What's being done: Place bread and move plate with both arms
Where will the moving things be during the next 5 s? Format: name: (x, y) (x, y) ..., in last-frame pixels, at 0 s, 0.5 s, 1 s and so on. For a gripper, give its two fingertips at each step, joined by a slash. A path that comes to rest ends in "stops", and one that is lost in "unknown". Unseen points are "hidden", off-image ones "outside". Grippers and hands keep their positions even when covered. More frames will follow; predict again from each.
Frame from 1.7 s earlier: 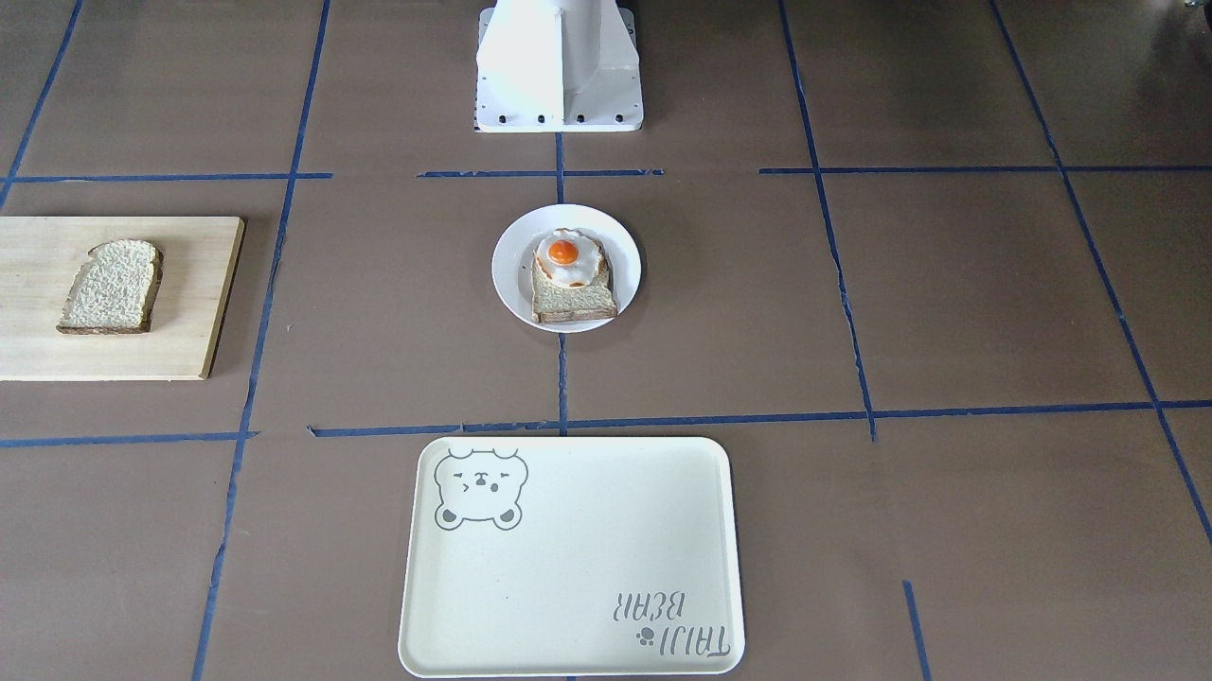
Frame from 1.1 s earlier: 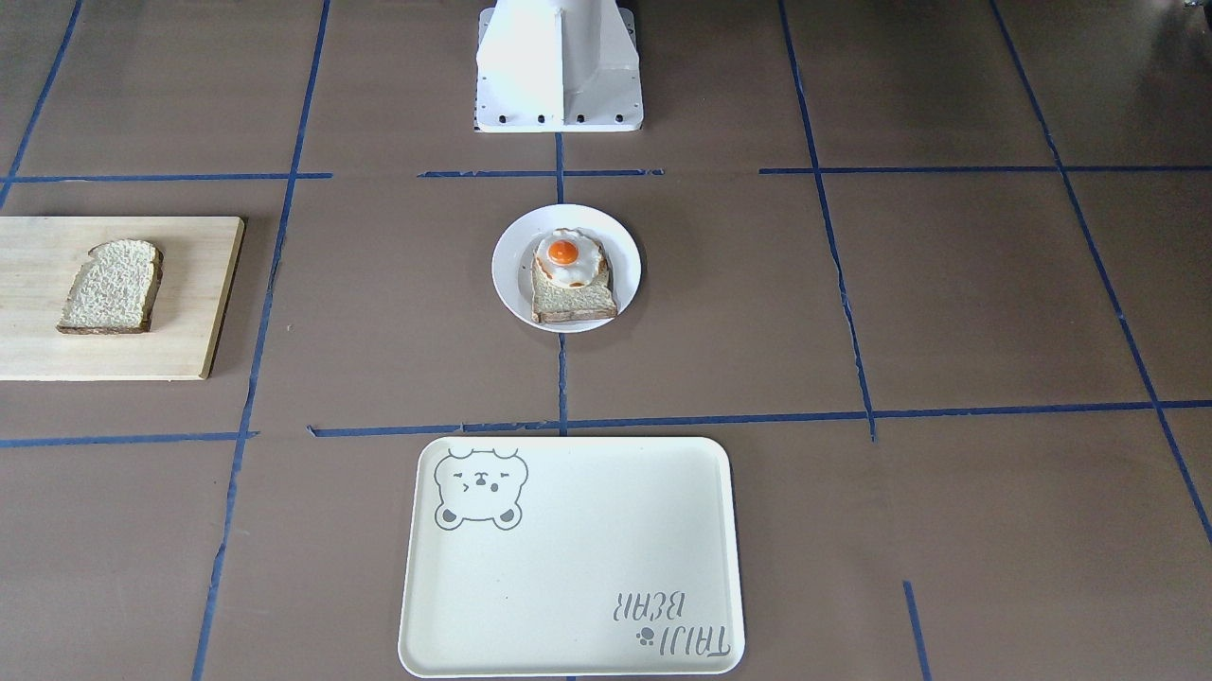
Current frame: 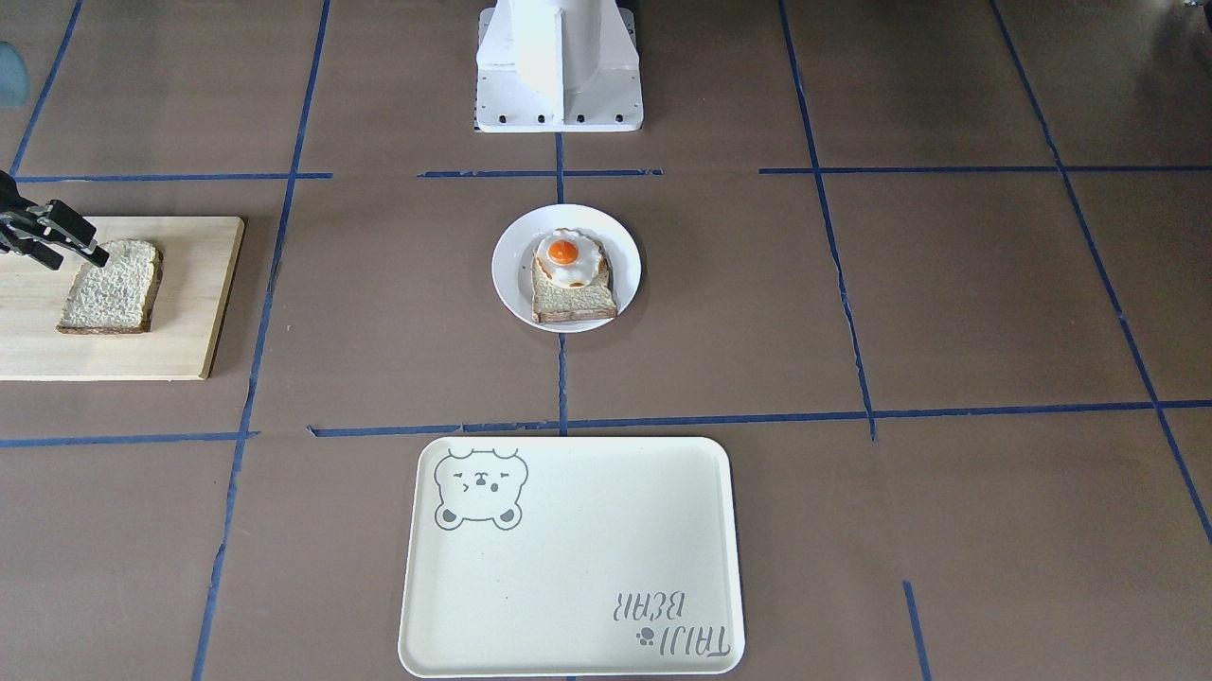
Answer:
plain bread slice: (114, 286) (118, 287) (122, 288) (127, 288) (140, 282) (182, 280) (261, 284) (348, 284) (478, 262) (587, 244) (575, 260)
robot's right gripper: (108, 262)/(66, 265) (120, 264)/(83, 267) (118, 266)/(89, 269) (104, 270)/(102, 270) (112, 265)/(111, 265) (118, 251)/(117, 251) (167, 260)/(166, 260) (328, 258)/(327, 258) (515, 229)/(514, 229) (556, 214)/(556, 215) (537, 240)/(536, 241)

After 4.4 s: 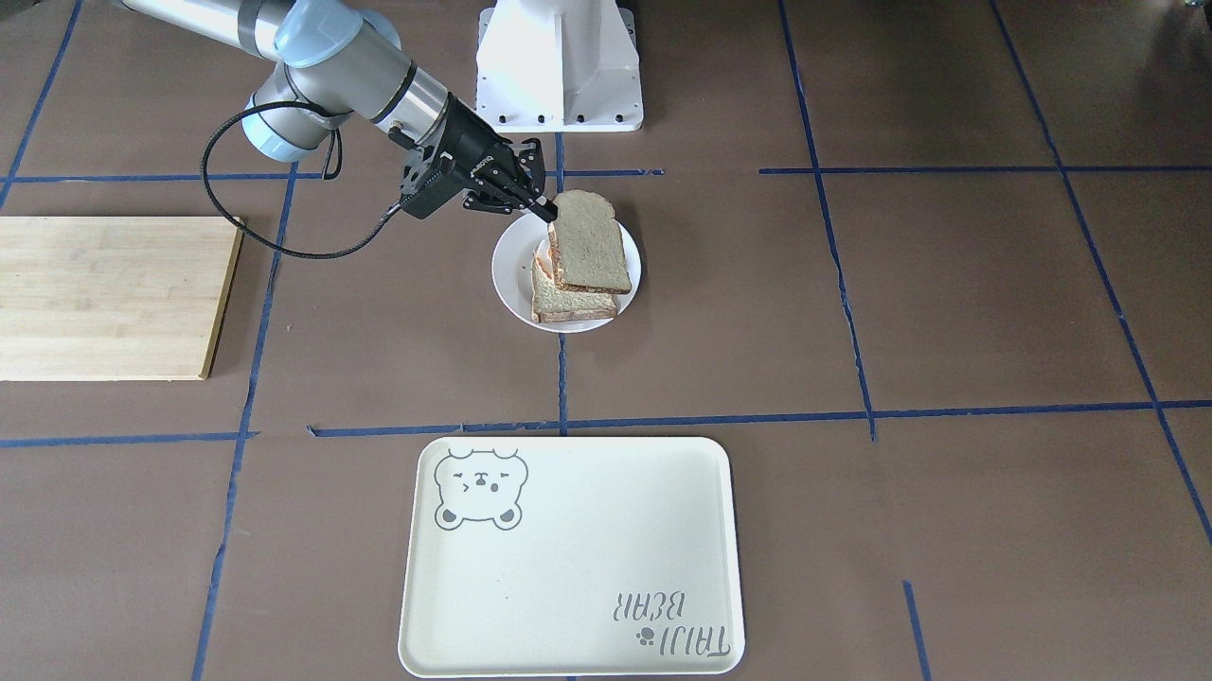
plain bread slice: (589, 242) (577, 258) (568, 269) stops
robot's left gripper: outside outside outside outside outside outside outside (1104, 255)/(1044, 235) (901, 243)/(853, 222) (732, 228)/(689, 207) (647, 218)/(609, 203)
robot's right gripper: (557, 213)/(556, 214) (541, 237)/(540, 237) (524, 250)/(519, 252) (503, 263)/(450, 277) (325, 319)/(254, 337) (58, 327)/outside outside outside stops

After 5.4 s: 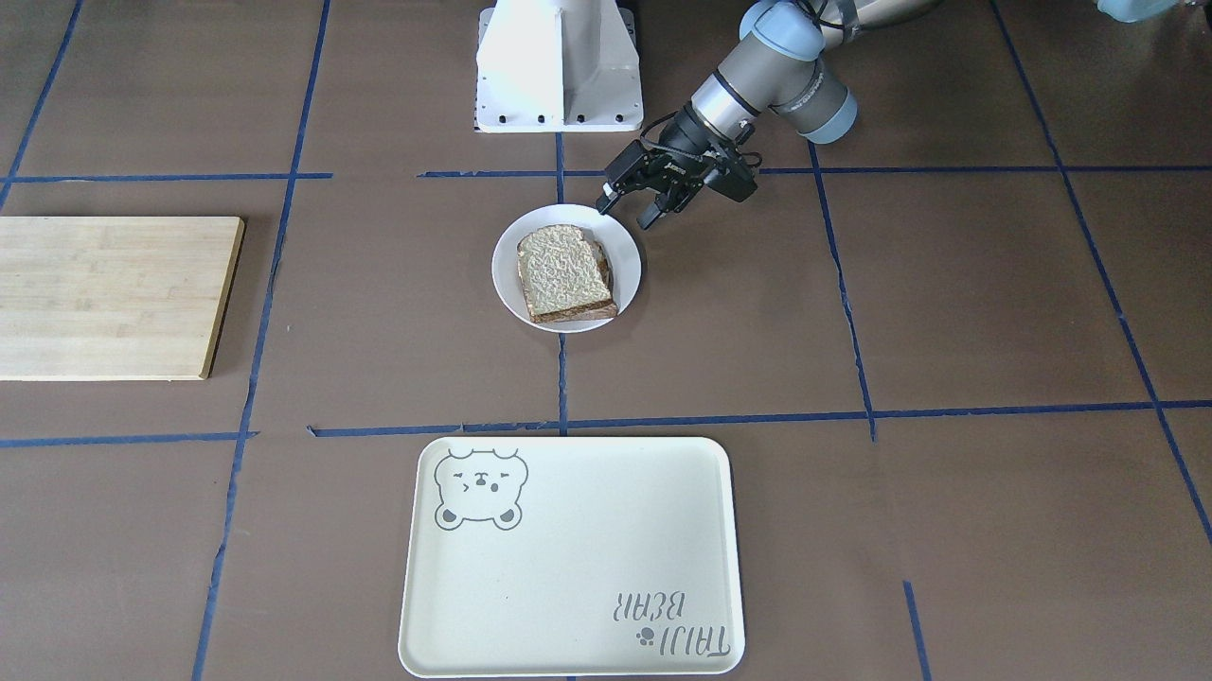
plain bread slice: (562, 270) (562, 270) (562, 270) (561, 271) (548, 274) (540, 285) (559, 347) (575, 475) (579, 549) (575, 562) (572, 571)
round white plate: (566, 269) (566, 269) (566, 269) (565, 268) (558, 268) (553, 275) (566, 333) (582, 452) (586, 521) (581, 535) (578, 545)
bread slice with fried egg: (572, 278) (572, 278) (572, 278) (571, 278) (562, 278) (557, 287) (573, 346) (589, 466) (594, 535) (590, 549) (587, 558)
robot's left gripper: (634, 229)/(597, 217) (632, 235)/(599, 226) (630, 242)/(603, 236) (625, 247)/(602, 243) (611, 248)/(608, 247) (602, 239)/(601, 238) (617, 271)/(616, 271) (627, 401)/(627, 402) (620, 481)/(619, 482) (615, 480)/(605, 487) (654, 407)/(615, 421)

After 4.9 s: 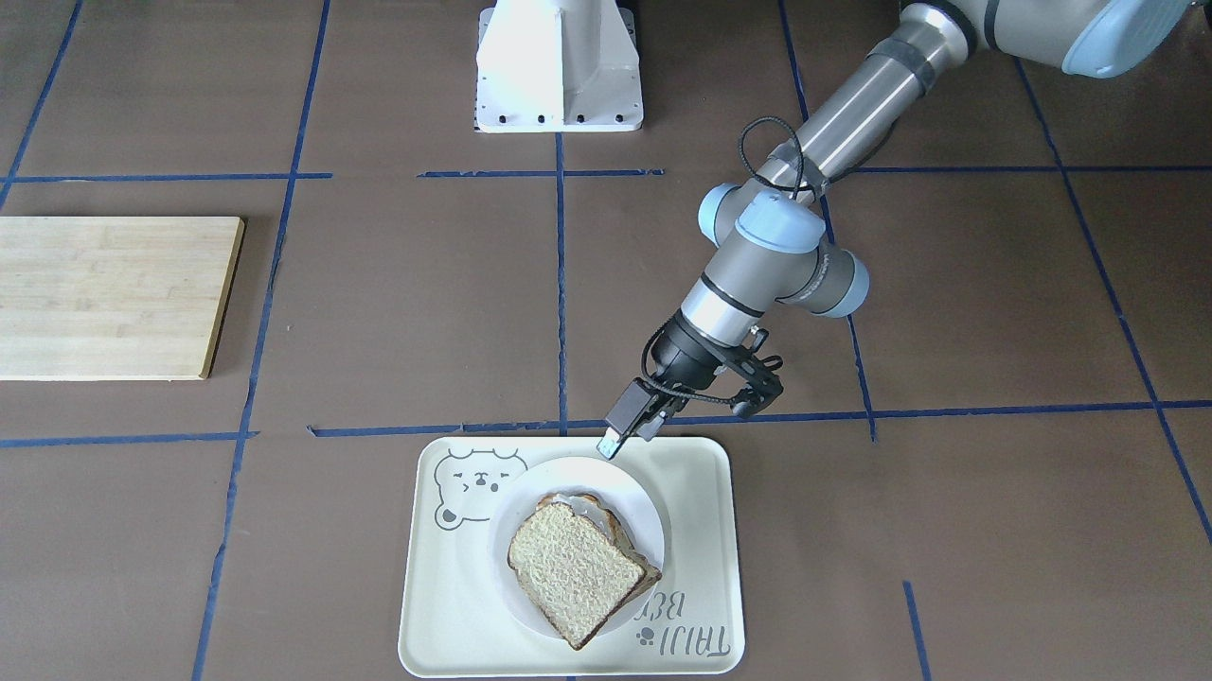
robot's left gripper: (639, 438)/(608, 452) (699, 344)/(647, 353) (823, 274)/(753, 271) (1020, 227)/(940, 217) outside/(1143, 184) outside outside outside stops

